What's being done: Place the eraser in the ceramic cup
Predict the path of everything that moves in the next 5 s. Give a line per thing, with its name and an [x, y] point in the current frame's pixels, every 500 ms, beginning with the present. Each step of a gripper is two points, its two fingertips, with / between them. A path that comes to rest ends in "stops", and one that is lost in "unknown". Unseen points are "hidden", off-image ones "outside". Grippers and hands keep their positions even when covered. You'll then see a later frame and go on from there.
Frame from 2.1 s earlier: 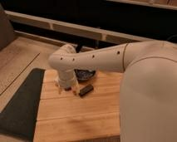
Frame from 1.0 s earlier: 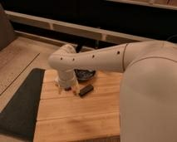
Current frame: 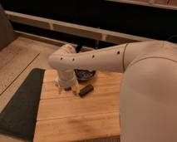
black rectangular eraser: [86, 91] [86, 91] [86, 91] [86, 91] [86, 91] [86, 91] [86, 91] [85, 91] [84, 91] [85, 92] [87, 95]
robot's right gripper: [62, 93]/[79, 91] [66, 82]/[83, 81] [71, 74]/[89, 73] [88, 76]/[104, 79] [94, 78]/[108, 84] [95, 81]/[109, 88] [91, 88]/[104, 92] [85, 87]/[98, 89] [85, 88]/[97, 90] [89, 89]/[94, 90] [89, 89]/[90, 89]

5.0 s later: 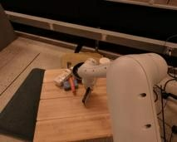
black rectangular eraser: [87, 95] [86, 89] hidden hidden hidden hidden hidden hidden hidden hidden hidden
robot's right gripper: [89, 89]/[90, 89] [91, 74]/[92, 74] [99, 53]/[100, 53] [100, 52]/[101, 52] [119, 43]/[120, 43] [118, 38]/[119, 37] [110, 35]/[110, 34] [108, 36]/[109, 36] [105, 39]/[106, 39] [103, 42]/[104, 42] [105, 44]/[106, 44]

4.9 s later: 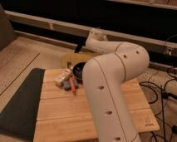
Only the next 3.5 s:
robot's right gripper: [104, 44]/[105, 43] [106, 46]/[106, 46] [104, 47]/[105, 47] [103, 48]/[104, 48] [102, 48]/[103, 48] [98, 50]/[106, 47] [96, 51]/[110, 46] [97, 51]/[111, 46]

